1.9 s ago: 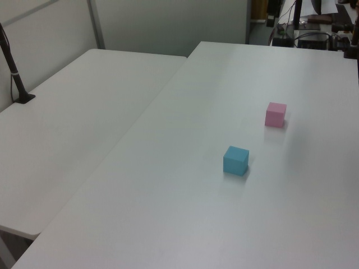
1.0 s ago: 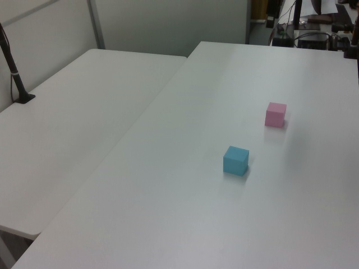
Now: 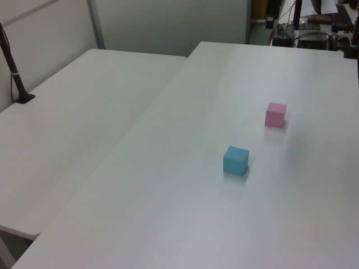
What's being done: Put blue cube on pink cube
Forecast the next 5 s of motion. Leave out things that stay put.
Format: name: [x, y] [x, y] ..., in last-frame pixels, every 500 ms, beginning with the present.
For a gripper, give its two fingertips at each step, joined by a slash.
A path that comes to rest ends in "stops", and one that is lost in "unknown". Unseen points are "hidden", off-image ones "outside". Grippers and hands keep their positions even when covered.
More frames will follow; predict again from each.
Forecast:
gripper: [274, 20]/[269, 29] [273, 21]/[269, 30] [275, 22]/[271, 31] [275, 22]/[271, 31] [275, 22]/[271, 31] [278, 24]/[274, 33] [272, 43]/[267, 52] [257, 82]/[249, 91] [249, 112]/[241, 125] [248, 133]/[239, 148] [247, 147]/[239, 163]

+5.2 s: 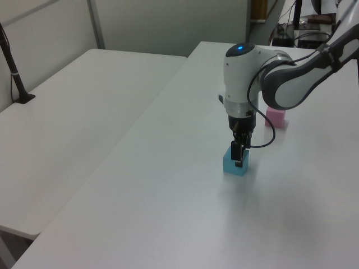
blue cube: [236, 161] [235, 156] [236, 136] [255, 93] [267, 72] [276, 66] [279, 78] [279, 90] [278, 96] [277, 100] [278, 101]
gripper: [247, 149]/[240, 166] [244, 155]/[239, 166] [245, 132]/[239, 141] [265, 88]/[261, 96] [275, 67]/[272, 75] [284, 62]/[281, 69] [285, 74]/[283, 81] [287, 86]/[285, 93] [285, 91]/[283, 99] [285, 96]/[283, 103] [285, 88]/[282, 101]

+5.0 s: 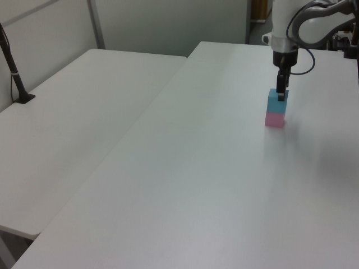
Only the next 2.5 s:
gripper: [285, 87]/[282, 100] [293, 41]/[286, 51] [302, 4]/[292, 11] [283, 10]/[274, 17] [274, 14]/[266, 22] [275, 13]/[267, 21]

